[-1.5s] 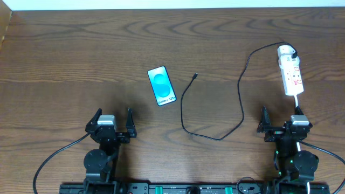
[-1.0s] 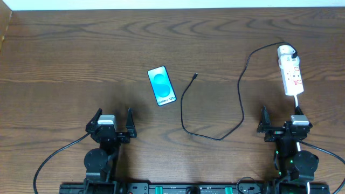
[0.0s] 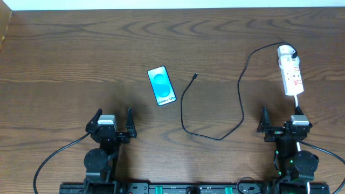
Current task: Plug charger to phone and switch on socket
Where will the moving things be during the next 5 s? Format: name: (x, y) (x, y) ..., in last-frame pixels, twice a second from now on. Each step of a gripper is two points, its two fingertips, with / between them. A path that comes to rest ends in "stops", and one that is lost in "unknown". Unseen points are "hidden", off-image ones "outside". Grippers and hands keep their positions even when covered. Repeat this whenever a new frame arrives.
left gripper: (100, 109)/(130, 107) (100, 109)/(130, 107) (100, 109)/(130, 107) (100, 109)/(130, 107) (100, 109)/(130, 107) (100, 109)/(130, 107) (100, 109)/(130, 107) (101, 109)/(130, 107) (102, 108)/(131, 108) (104, 108)/(132, 108) (98, 98)/(130, 96)

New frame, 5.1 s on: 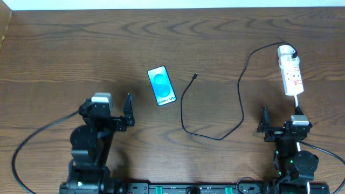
smartphone with blue screen: (162, 86) (162, 86) (162, 86) (162, 86) (162, 86) (162, 86) (162, 86) (158, 89) (152, 96) (146, 98) (144, 99)
left gripper: (97, 95)/(129, 93) (105, 77)/(138, 75) (113, 60)/(147, 56) (125, 64)/(156, 60) (139, 74)/(166, 70) (147, 82)/(173, 75) (150, 86)/(176, 79) (146, 91)/(171, 84) (139, 96)/(164, 89) (131, 98)/(159, 92) (131, 98)/(158, 93)

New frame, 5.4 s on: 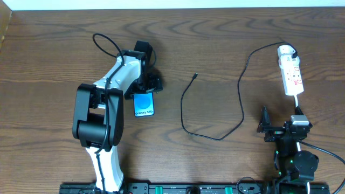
left gripper: (129, 96)/(157, 93) (129, 97)/(157, 97) (129, 97)/(157, 98) (129, 97)/(157, 98) (129, 96)/(157, 95) (131, 97)/(157, 92) (129, 99)/(153, 87) stops

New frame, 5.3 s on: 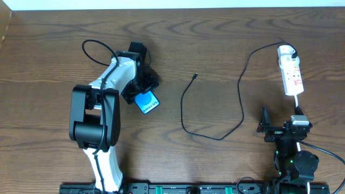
smartphone with blue screen: (141, 95) (142, 94) (141, 94) (141, 88) (138, 82) (138, 79) (138, 77) (140, 85) (142, 92) stops
left gripper: (130, 102)/(153, 89) (133, 101)/(152, 89) (132, 101)/(150, 89) (132, 96)/(151, 83) (133, 92)/(146, 75) (133, 88)/(145, 70) (134, 87)/(144, 69) (135, 94)/(147, 76) (136, 101)/(149, 84) (133, 103)/(150, 83) (132, 103)/(152, 82)
right gripper: (264, 106)/(297, 106) (264, 106)/(297, 106) (264, 106)/(297, 106) (264, 106)/(297, 106) (264, 106)/(297, 106) (264, 106)/(297, 106) (262, 106)/(294, 106) (253, 108)/(282, 108) (244, 110)/(269, 110) (241, 94)/(250, 93) (240, 86)/(242, 84)

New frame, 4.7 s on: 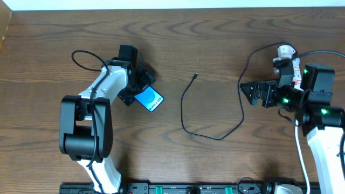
smartphone with blue screen: (143, 94) (143, 94) (143, 94) (143, 94) (143, 94) (137, 95) (143, 87) (148, 82) (151, 80) (156, 74) (157, 72)
left gripper: (131, 103)/(151, 81) (133, 104)/(152, 82) (134, 104)/(153, 84) (135, 105)/(154, 84) (136, 103)/(151, 85) (131, 104)/(144, 87) (137, 97)/(148, 78) (143, 93)/(153, 73) (148, 91)/(157, 70) (156, 86)/(162, 63) (159, 84)/(164, 61)
right gripper: (240, 86)/(242, 84) (239, 85)/(241, 83) (239, 84)/(241, 82) (239, 84)/(240, 82) (239, 84)/(240, 82) (222, 76)/(224, 73) (189, 78)/(191, 75) (167, 84)/(168, 81) (171, 78)/(172, 74) (188, 64)/(189, 61) (194, 60)/(195, 57)

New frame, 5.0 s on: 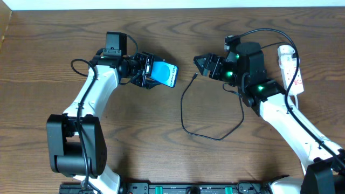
smartphone with blue screen: (157, 72) (157, 72) (157, 72) (157, 72) (182, 52) (180, 42) (177, 41) (175, 39) (173, 38) (170, 38) (166, 37)
left gripper: (159, 84)/(164, 61) (159, 84)/(164, 61) (159, 84)/(164, 61) (160, 84)/(164, 60) (160, 72)/(167, 46) (163, 47)/(169, 26) (163, 44)/(170, 27) (164, 40)/(170, 28) (164, 38)/(170, 30) (163, 37)/(169, 31) (158, 36)/(162, 31)
right gripper: (194, 60)/(195, 57) (195, 70)/(197, 65) (170, 75)/(169, 71) (165, 75)/(165, 71) (187, 57)/(186, 52) (185, 48)/(184, 43) (183, 47)/(182, 42) (180, 46)/(179, 40) (178, 46)/(177, 39) (184, 47)/(183, 40) (212, 56)/(209, 48)

